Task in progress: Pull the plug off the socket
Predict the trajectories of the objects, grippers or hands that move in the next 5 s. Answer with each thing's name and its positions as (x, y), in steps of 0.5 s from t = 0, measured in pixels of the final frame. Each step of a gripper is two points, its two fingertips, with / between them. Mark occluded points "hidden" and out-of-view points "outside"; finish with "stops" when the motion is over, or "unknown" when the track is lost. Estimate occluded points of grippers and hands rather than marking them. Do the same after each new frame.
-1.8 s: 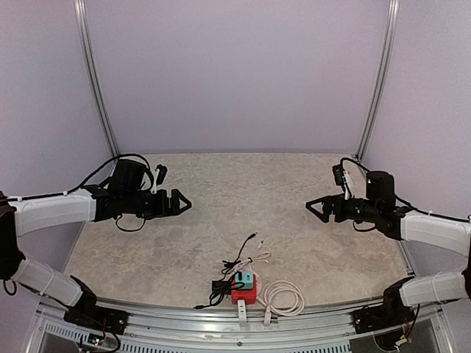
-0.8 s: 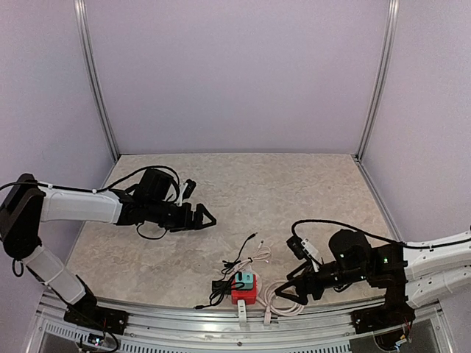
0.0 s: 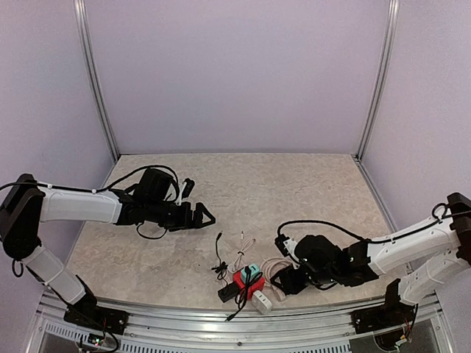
red cube socket: (248, 282) (252, 279) (253, 277) (253, 277) (254, 274) (252, 254) (252, 238) stops
black power adapter: (228, 292) (235, 292) (238, 293) (238, 293) (237, 287) (236, 265) (237, 249) stops
teal charger with black cable: (250, 273) (254, 270) (256, 268) (256, 268) (256, 264) (254, 244) (253, 228) stops
white plug adapter: (261, 302) (270, 295) (274, 293) (274, 293) (272, 290) (269, 269) (268, 252) stops
pink round power strip: (244, 278) (245, 276) (245, 276) (245, 276) (246, 272) (245, 253) (245, 237) stops
white charger with pink cable: (234, 266) (236, 266) (236, 266) (236, 266) (237, 262) (237, 242) (237, 227) stops
robot's left gripper: (193, 224)/(215, 221) (191, 226)/(211, 223) (189, 261)/(198, 264) (212, 299)/(214, 300) (231, 290)/(233, 290) (229, 257)/(231, 257) (213, 237)/(220, 235) (211, 230)/(226, 237) (200, 240)/(217, 252) (207, 241)/(224, 257) (209, 245)/(226, 262)
robot's right gripper: (271, 281)/(283, 274) (276, 242)/(287, 238) (292, 254)/(301, 250) (289, 275)/(297, 271) (282, 280)/(290, 276) (270, 259)/(278, 257) (271, 237)/(286, 234) (275, 201)/(291, 195) (267, 245)/(282, 225) (258, 245)/(272, 222) (249, 246)/(263, 225)

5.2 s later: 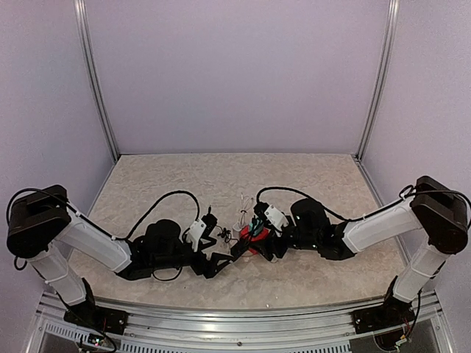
black power adapter: (239, 249) (238, 249) (238, 249) (236, 246) (235, 246) (226, 241) (199, 211) (171, 182) (170, 173) (174, 188) (174, 188)
robot's left gripper: (216, 242)/(232, 259) (228, 240)/(242, 255) (233, 243)/(241, 252) (233, 244)/(239, 250) (231, 247)/(238, 253) (224, 252)/(230, 258) (219, 260)/(226, 266) (167, 186)/(173, 186) (168, 176)/(173, 173) (169, 190)/(179, 185) (171, 185)/(191, 178)
robot's right gripper: (249, 245)/(263, 226) (248, 245)/(260, 230) (248, 244)/(259, 230) (247, 242)/(259, 228) (246, 242)/(258, 228) (241, 247)/(253, 233) (248, 237)/(262, 225) (248, 236)/(262, 224) (248, 235)/(262, 224) (248, 234)/(262, 223) (248, 229)/(268, 215)

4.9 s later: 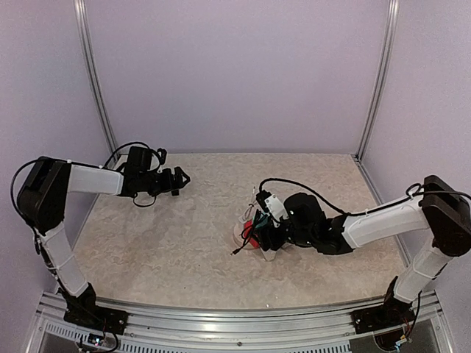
robot's left gripper: (169, 186)/(189, 180) (186, 209)/(207, 209) (198, 211)/(216, 212) (196, 216)/(213, 218) (211, 237)/(226, 241) (225, 249)/(235, 251) (240, 212)/(253, 221) (246, 217)/(258, 228) (252, 215)/(262, 225) stops
robot's right gripper: (250, 232)/(267, 219) (254, 234)/(276, 217) (250, 243)/(269, 226) (245, 238)/(264, 221) (281, 220)/(300, 208) (275, 209)/(290, 203) (273, 221)/(284, 216) (271, 222)/(282, 216) (265, 230)/(277, 221) (255, 239)/(272, 226) (250, 233)/(267, 222)

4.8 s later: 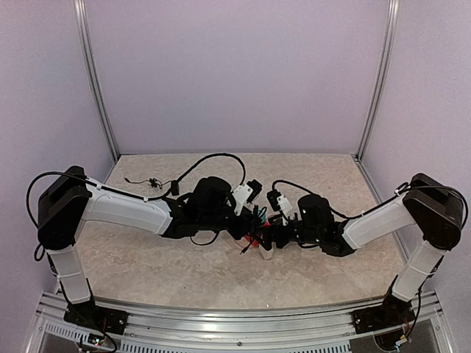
red cube socket: (258, 234) (258, 233) (255, 233) (252, 234) (249, 235) (247, 235) (240, 228) (246, 231) (249, 226) stops
teal charger with black cable: (259, 218) (258, 217) (257, 217) (253, 217) (250, 218) (247, 218) (238, 211) (245, 209) (239, 192) (185, 195) (161, 199)
white plug adapter: (266, 248) (266, 246) (266, 246) (263, 247) (261, 248) (258, 249) (252, 244) (258, 247) (262, 244) stops
pink round power strip: (247, 235) (246, 235) (244, 235) (241, 236) (238, 237) (236, 238) (228, 233) (235, 236) (240, 232) stops
robot's left gripper: (254, 217)/(261, 222) (254, 216)/(260, 221) (253, 216)/(259, 221) (249, 217)/(255, 222) (247, 216)/(253, 221) (241, 216)/(247, 221) (232, 209)/(238, 214) (242, 205)/(248, 209) (233, 190)/(239, 194) (170, 182)/(176, 181) (156, 205)/(160, 201)
robot's right gripper: (250, 233)/(269, 221) (251, 232)/(264, 223) (250, 232)/(263, 223) (246, 234)/(259, 225) (245, 234)/(257, 225) (243, 234)/(255, 225) (237, 229)/(248, 219) (243, 233)/(255, 223) (245, 230)/(258, 220) stops

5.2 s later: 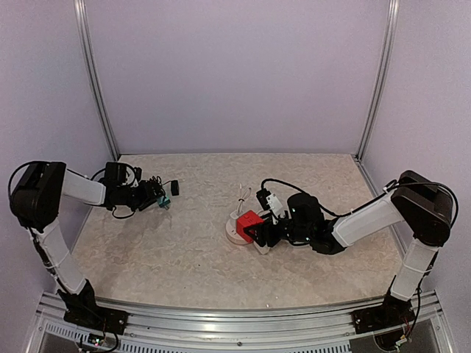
red cube socket: (249, 226) (249, 226) (249, 226) (249, 226) (249, 226) (246, 229) (247, 242) (247, 256) (247, 258) (246, 260) (244, 262)
white plug adapter: (262, 243) (262, 243) (261, 243) (261, 243) (261, 243) (265, 243) (268, 251) (269, 262) (269, 263) (268, 263) (266, 266)
pink round power strip: (241, 232) (241, 232) (241, 232) (241, 232) (241, 232) (237, 236) (236, 250) (234, 268) (233, 271) (233, 272) (231, 274)
white charger with pink cable: (235, 218) (235, 218) (235, 218) (235, 218) (235, 218) (231, 224) (229, 240) (227, 258) (226, 259) (225, 260) (222, 261)
robot's left gripper: (155, 200)/(162, 193) (142, 198)/(155, 186) (162, 197)/(183, 191) (200, 213)/(219, 219) (195, 215)/(214, 223) (190, 211)/(205, 223) (201, 235)/(209, 260) (216, 250)/(220, 275) (226, 247)/(229, 268) (228, 253)/(229, 266) (225, 255)/(226, 268)
robot's right gripper: (245, 229)/(258, 220) (245, 229)/(258, 220) (245, 231)/(263, 220) (249, 228)/(265, 216) (238, 225)/(252, 212) (239, 229)/(248, 217) (244, 246)/(246, 232) (243, 261)/(242, 246) (243, 264)/(241, 248) (242, 264)/(240, 249) (240, 267)/(237, 251)

